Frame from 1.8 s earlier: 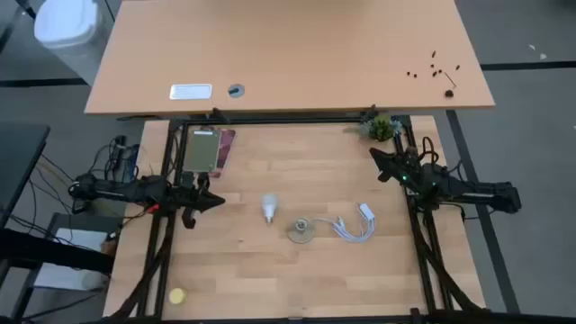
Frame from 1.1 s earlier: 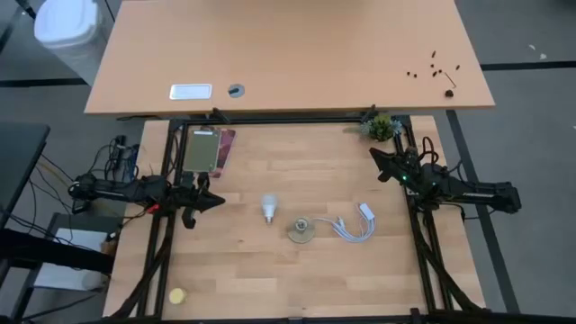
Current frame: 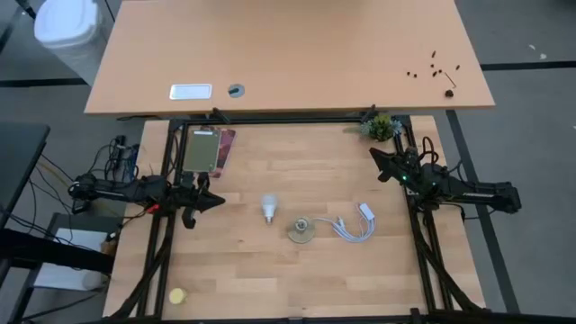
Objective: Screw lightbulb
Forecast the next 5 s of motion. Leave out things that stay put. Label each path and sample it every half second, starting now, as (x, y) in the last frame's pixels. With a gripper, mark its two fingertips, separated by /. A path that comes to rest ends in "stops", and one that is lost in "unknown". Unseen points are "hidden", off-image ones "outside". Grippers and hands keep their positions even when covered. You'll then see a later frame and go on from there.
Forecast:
robot's left gripper: (224, 201)/(224, 202) (224, 201)/(224, 202) (224, 200)/(224, 200) (217, 193)/(217, 193) (218, 184)/(218, 184) (224, 182)/(224, 183) (241, 181)/(242, 188) (262, 189)/(265, 197) (269, 187)/(271, 196) (263, 188)/(266, 196) (259, 203)/(262, 210)
robot's right gripper: (370, 149)/(371, 148) (370, 149)/(371, 148) (370, 149)/(371, 148) (370, 149)/(371, 148) (370, 149)/(371, 148) (370, 148)/(371, 148) (366, 157)/(366, 155) (370, 161)/(370, 158) (368, 159)/(368, 157) (363, 173)/(363, 170) (346, 187)/(347, 179)

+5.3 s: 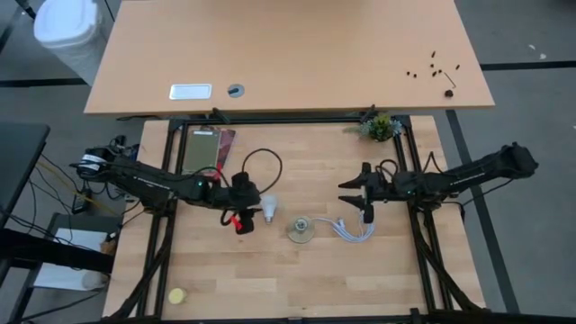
white light bulb: (269, 207) (269, 207) hidden hidden hidden hidden (249, 238) stops
robot's left gripper: (262, 200)/(263, 209) (271, 192)/(270, 204) (283, 190)/(282, 202) (267, 191)/(267, 203) (269, 211)/(268, 223) (254, 234)/(255, 247) (252, 233)/(255, 245) (253, 232)/(256, 244) (253, 240)/(256, 253) (225, 246)/(230, 258) (227, 245)/(233, 258)
robot's right gripper: (337, 197)/(338, 186) (328, 206)/(328, 194) (323, 206)/(324, 195) stops

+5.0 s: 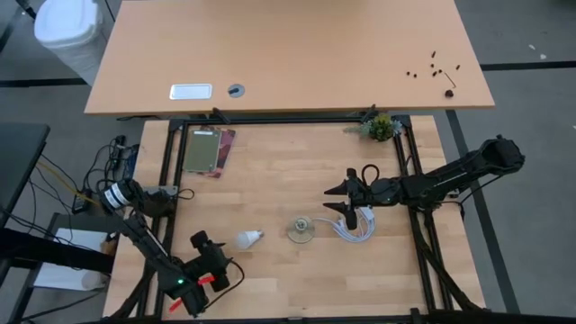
white light bulb: (248, 238) (250, 239) (253, 239) (257, 240) (261, 239) (265, 236) (270, 233) (269, 222) (265, 211) hidden hidden
round lamp socket: (301, 229) (301, 229) (301, 229) (301, 229) (298, 229) (293, 227) (288, 225) (280, 217) (274, 208) hidden hidden
coiled white power cord with switch: (352, 225) (352, 225) (352, 225) (352, 225) (350, 225) (346, 225) (343, 225) (336, 223) (329, 221) stops
robot's left gripper: (227, 244)/(233, 257) (236, 232)/(246, 252) (246, 228)/(255, 245) (250, 233)/(257, 248) (264, 229)/(270, 246) (274, 224)/(277, 242) (271, 218)/(273, 236) (265, 214)/(267, 232) (258, 202)/(261, 220) (265, 192)/(267, 210) (267, 192)/(268, 210)
robot's right gripper: (323, 203)/(324, 191) (323, 202)/(324, 191) (323, 202)/(324, 191) (323, 202)/(324, 191) (322, 216)/(323, 205) (313, 229)/(314, 218) (297, 231)/(298, 221) (278, 210)/(281, 199) (277, 209)/(279, 198) (280, 217)/(282, 206) (280, 210)/(283, 198)

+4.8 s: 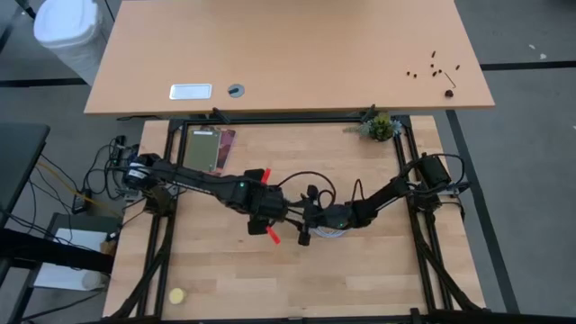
robot's left gripper: (264, 191)/(266, 208) (271, 193)/(272, 210) (268, 191)/(269, 208) (267, 192)/(267, 209) (274, 189)/(274, 207) (275, 184)/(276, 201) (273, 186)/(274, 203) (273, 190)/(274, 206) (274, 192)/(275, 211) (271, 190)/(271, 211) (262, 188)/(263, 209)
robot's right gripper: (281, 215)/(284, 203) (277, 211)/(280, 199) (279, 209)/(282, 197) (278, 201)/(282, 190) (279, 200)/(282, 189) (285, 201)/(288, 190) (287, 202)/(290, 192) (287, 205)/(290, 194) stops

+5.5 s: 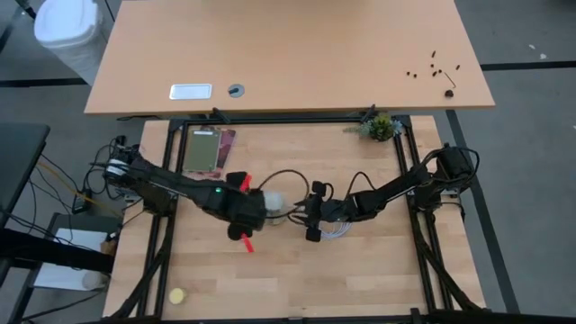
white light bulb: (274, 202) (274, 202) (274, 202) (274, 202) (274, 202) (274, 202) (276, 202) (279, 202) (284, 202) (291, 202) (292, 202)
round lamp socket: (275, 214) (275, 214) (275, 214) (275, 214) (275, 214) (275, 214) (276, 214) (277, 213) (283, 213) (291, 213) (291, 213)
robot's left gripper: (248, 191)/(251, 213) (249, 198)/(253, 218) (259, 200)/(264, 218) (264, 199)/(269, 214) (272, 200)/(278, 215) (273, 202)/(278, 214) (275, 203)/(278, 213) (275, 203)/(279, 213) (281, 205)/(285, 215) (287, 206)/(291, 216) (287, 206)/(291, 215)
robot's right gripper: (292, 215)/(294, 204) (296, 217)/(296, 204) (297, 213)/(295, 195) (297, 205)/(293, 187) (298, 205)/(293, 187) (295, 204)/(291, 187) (296, 204)/(291, 187) (294, 207)/(290, 189) (297, 209)/(292, 192) (301, 208)/(295, 191) (313, 206)/(307, 190)

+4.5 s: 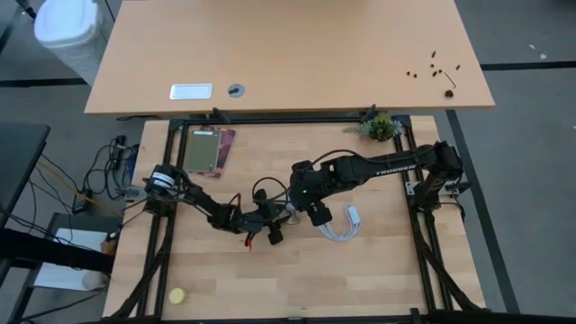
robot's right gripper: (301, 208)/(295, 191) (313, 206)/(307, 189) (307, 211)/(301, 195) (304, 212)/(299, 195) (304, 207)/(299, 190) (300, 208)/(295, 186) (297, 209)/(291, 188) (299, 209)/(293, 187) (296, 211)/(289, 190) stops

